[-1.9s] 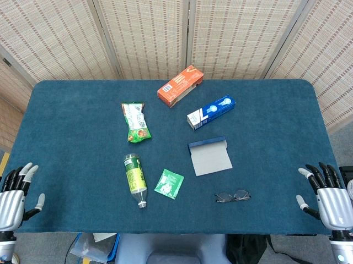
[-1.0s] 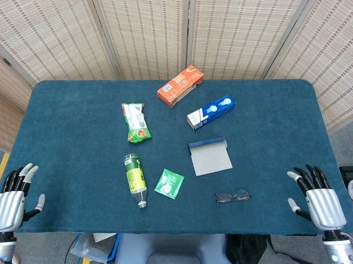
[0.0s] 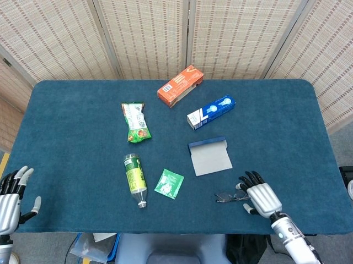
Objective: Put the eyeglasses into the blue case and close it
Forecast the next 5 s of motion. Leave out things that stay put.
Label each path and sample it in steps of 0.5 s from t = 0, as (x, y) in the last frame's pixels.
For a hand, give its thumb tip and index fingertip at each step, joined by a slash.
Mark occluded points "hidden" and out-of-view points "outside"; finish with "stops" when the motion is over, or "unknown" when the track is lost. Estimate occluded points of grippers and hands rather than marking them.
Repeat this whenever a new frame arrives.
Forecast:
eyeglasses: (233, 196) (233, 196) (232, 195) (229, 180) (220, 167) (213, 159) (211, 156) (210, 153) (209, 151) (211, 154) (210, 150)
left robot hand: (39, 197)/(33, 169) (37, 198)/(31, 170) (36, 199)/(30, 171) (37, 199)/(31, 171) (36, 201)/(29, 172) (35, 201)/(28, 173) (36, 201)/(29, 173) (34, 201)/(27, 174) (32, 202)/(25, 175) stops
right robot hand: (245, 205)/(237, 188) (236, 202)/(230, 190) (232, 196)/(229, 191) (229, 181)/(227, 176) (222, 167)/(218, 161) (214, 161)/(206, 145) (212, 159)/(201, 133) (210, 156)/(200, 127) (209, 153)/(199, 125) (214, 155)/(204, 125) (216, 151)/(207, 121)

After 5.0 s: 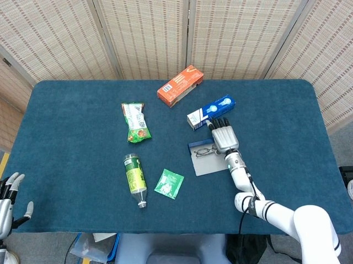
right robot hand: (216, 151)/(207, 121) (209, 148)/(200, 119) (208, 148)/(200, 119) (210, 150)/(201, 119) (211, 148)/(200, 116) (213, 151)/(203, 119) (214, 150)/(206, 118) (212, 149)/(204, 118) (220, 161)/(208, 129) (226, 169)/(213, 138) (227, 169)/(215, 140)

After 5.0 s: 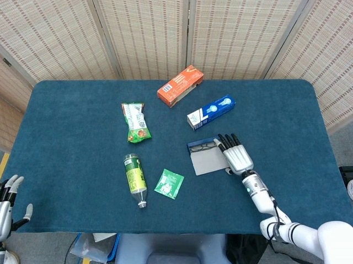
eyeglasses: (206, 147) (206, 147) (204, 144) (199, 140) (195, 137) (194, 135) (194, 135) (194, 135) (194, 135) (201, 145) (215, 161)
blue glasses case: (209, 156) (209, 156) (208, 153) (202, 148) (198, 143) (196, 140) (196, 140) (195, 140) (195, 140) (204, 150) (218, 164)
right robot hand: (227, 169)/(215, 140) (226, 169)/(215, 139) (226, 165)/(214, 136) (220, 161)/(208, 133) (214, 155)/(204, 127) (208, 151)/(199, 125) (205, 152)/(199, 134) (204, 152)/(201, 139) (204, 152)/(201, 141) (214, 161)/(212, 151) (230, 174)/(228, 164)

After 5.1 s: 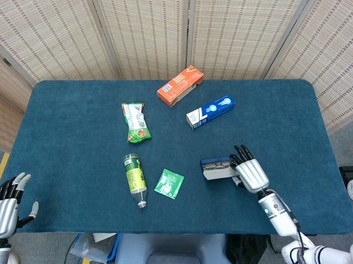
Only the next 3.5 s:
blue glasses case: (221, 167) (220, 165) (219, 164) (219, 164) (219, 163) (216, 160) stops
right robot hand: (233, 177)/(231, 167) (231, 169)/(226, 157) (229, 164)/(219, 138) (230, 164)/(221, 136) (230, 170)/(220, 143) (225, 167)/(217, 148) (226, 165)/(217, 141) (251, 167)/(246, 138)

